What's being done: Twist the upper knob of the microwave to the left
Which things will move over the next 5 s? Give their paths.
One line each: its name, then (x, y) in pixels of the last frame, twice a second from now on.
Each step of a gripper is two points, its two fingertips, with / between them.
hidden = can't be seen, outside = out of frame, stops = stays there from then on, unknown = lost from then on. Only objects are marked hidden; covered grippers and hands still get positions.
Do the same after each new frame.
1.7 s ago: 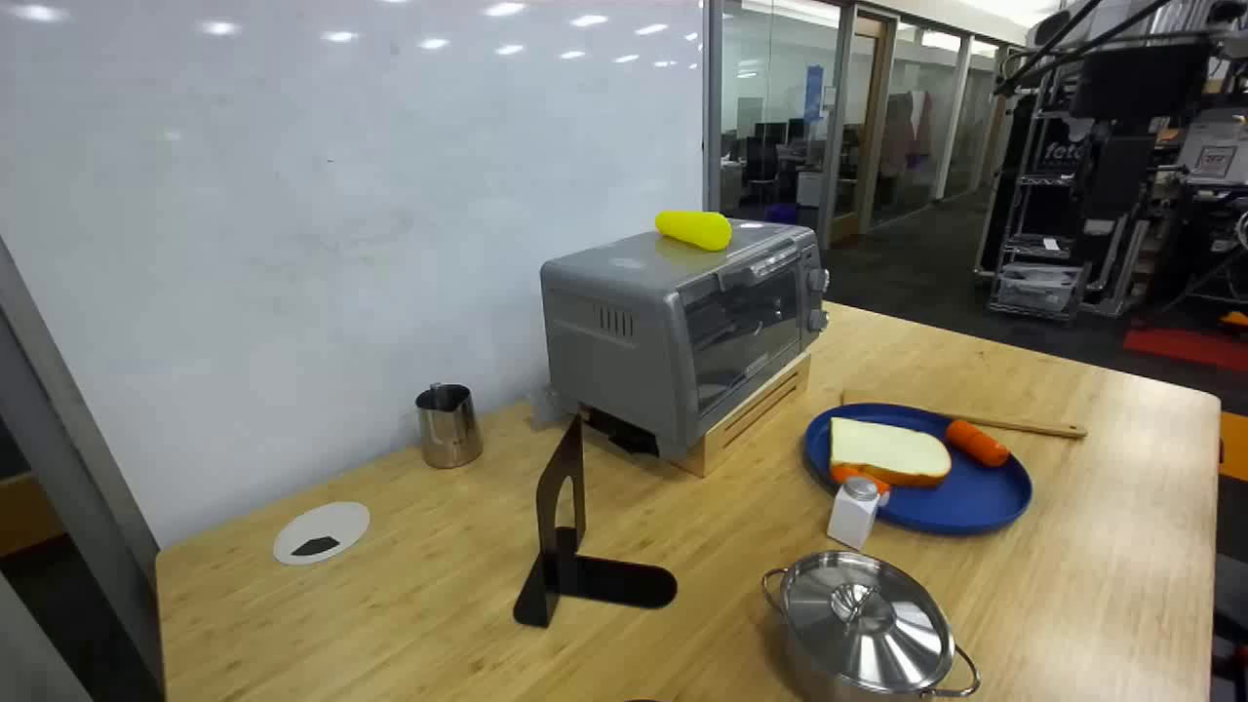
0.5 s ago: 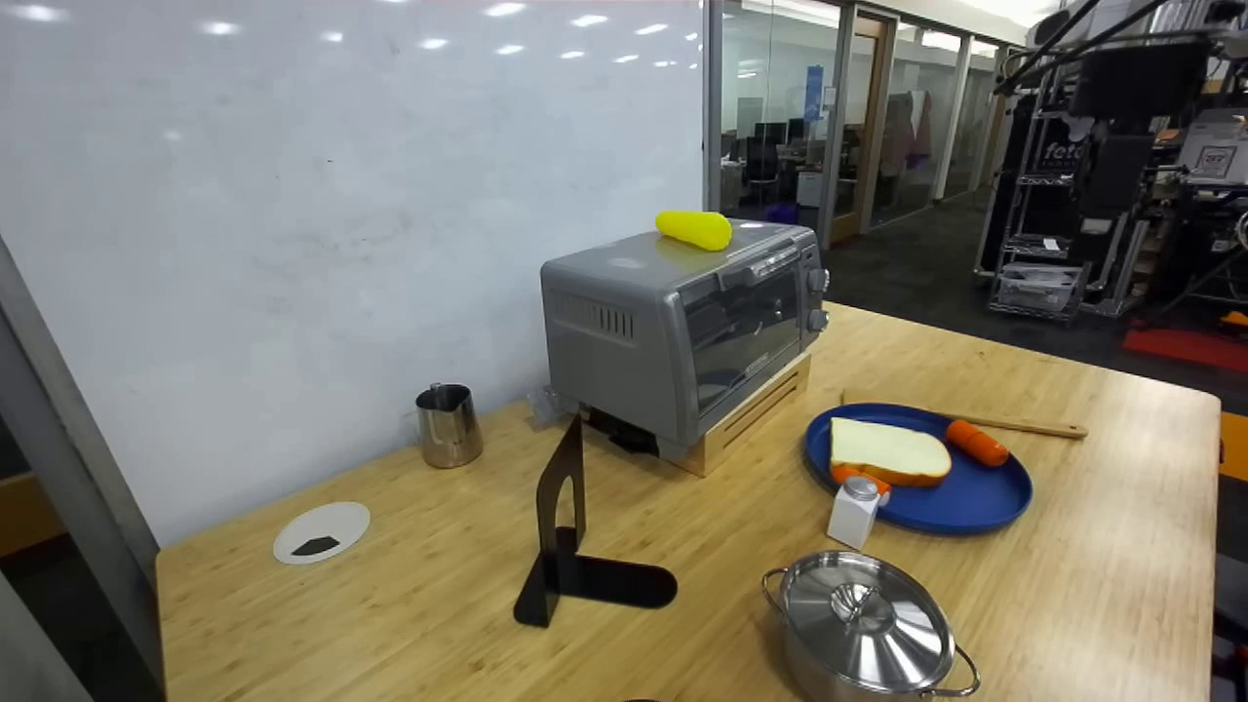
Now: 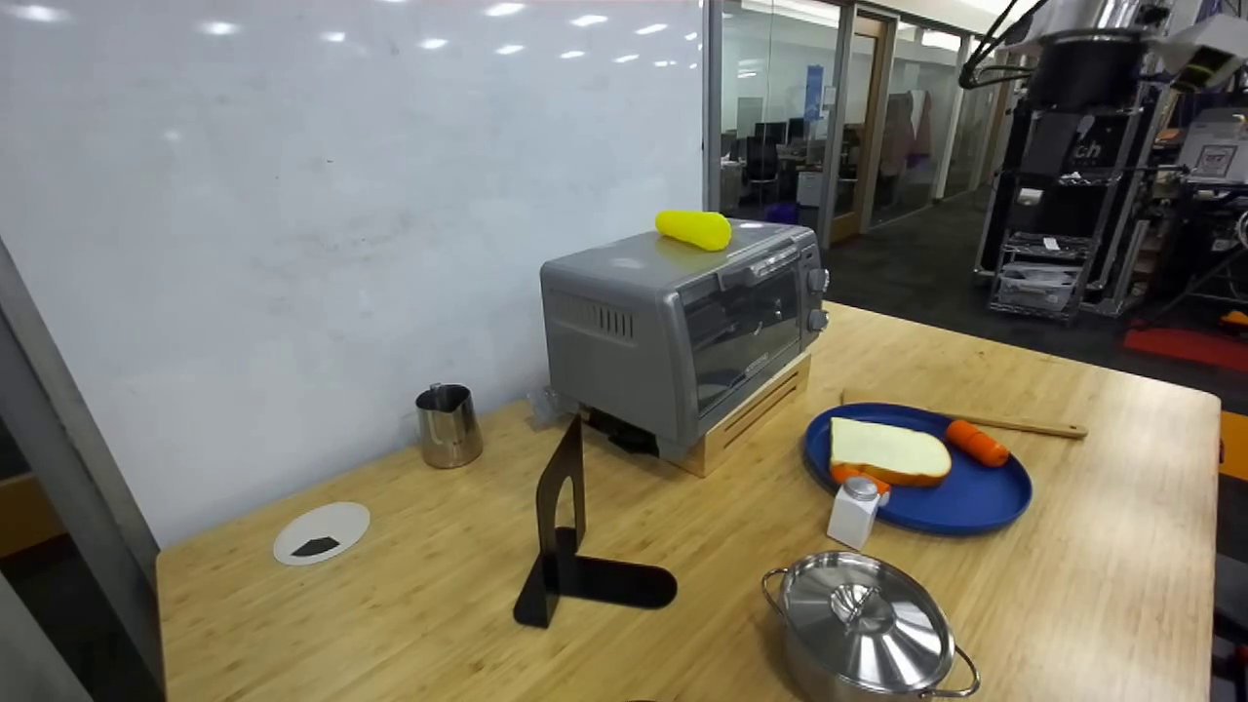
gripper: (1023, 228)/(1020, 231) (951, 239)/(951, 229) (933, 258)/(936, 243) (910, 260)/(912, 248) (909, 259)/(911, 248) (898, 267)/(899, 255) (880, 277)/(872, 267) (860, 279)/(846, 269) (851, 288)/(834, 280) (845, 286)/(826, 280) (837, 289)/(824, 285)

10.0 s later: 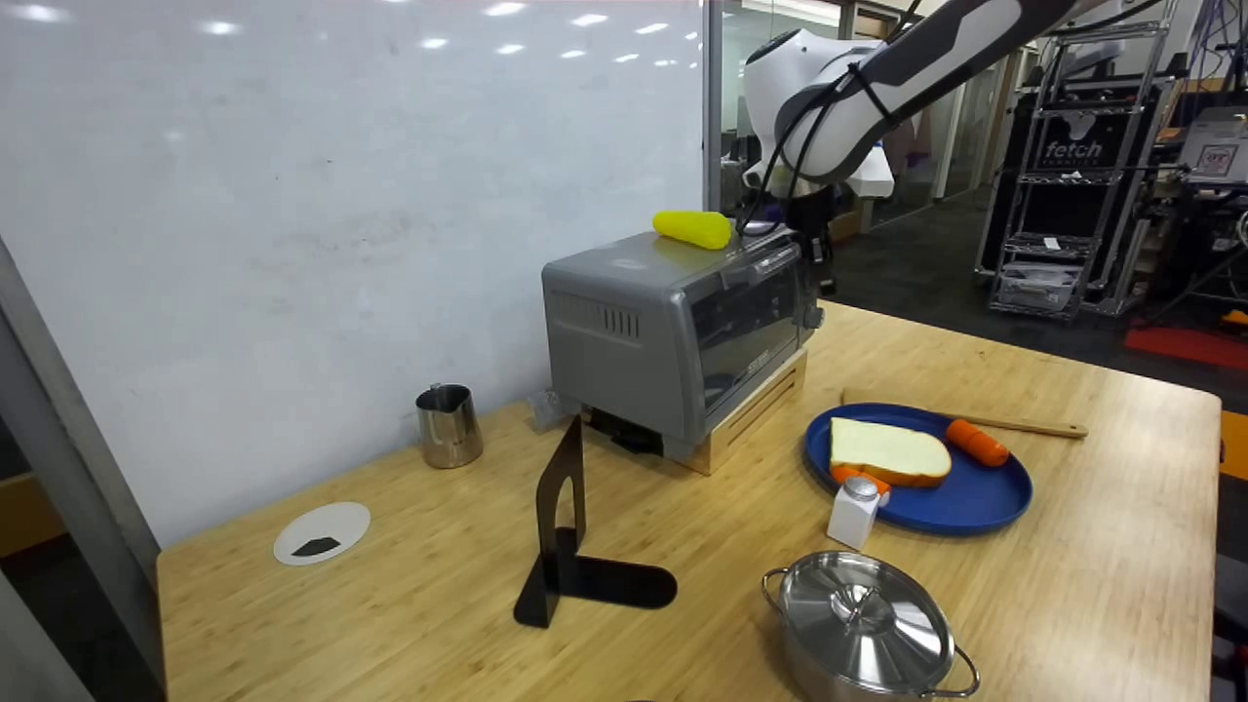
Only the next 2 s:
gripper: (827, 285)/(829, 293) (825, 284)/(827, 293) (849, 266)/(851, 285) (914, 244)/(920, 275) (960, 209)/(971, 238)

